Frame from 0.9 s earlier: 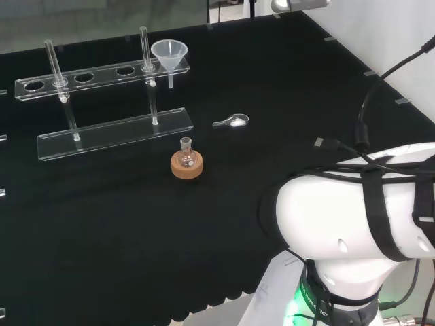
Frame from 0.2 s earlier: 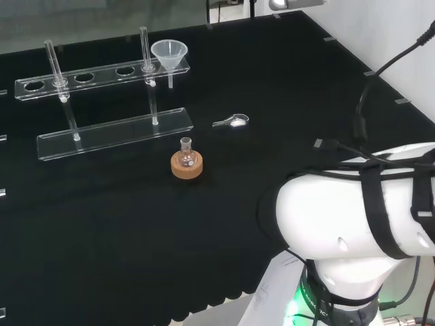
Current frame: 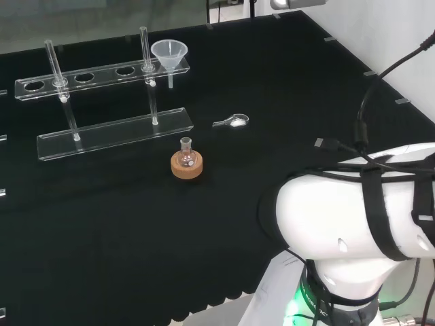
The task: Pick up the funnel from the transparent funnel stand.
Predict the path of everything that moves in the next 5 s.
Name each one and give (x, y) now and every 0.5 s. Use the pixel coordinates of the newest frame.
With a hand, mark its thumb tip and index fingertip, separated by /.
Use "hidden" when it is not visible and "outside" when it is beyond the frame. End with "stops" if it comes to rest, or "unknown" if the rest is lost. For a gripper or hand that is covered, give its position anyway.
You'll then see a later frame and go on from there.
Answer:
robot hand: outside outside outside outside (167, 27)/(180, 6) (155, 48)/(167, 17) (154, 55)/(164, 23) (154, 63)/(163, 31) (157, 69)/(164, 35) (160, 68)/(167, 39) (161, 67)/(168, 43)

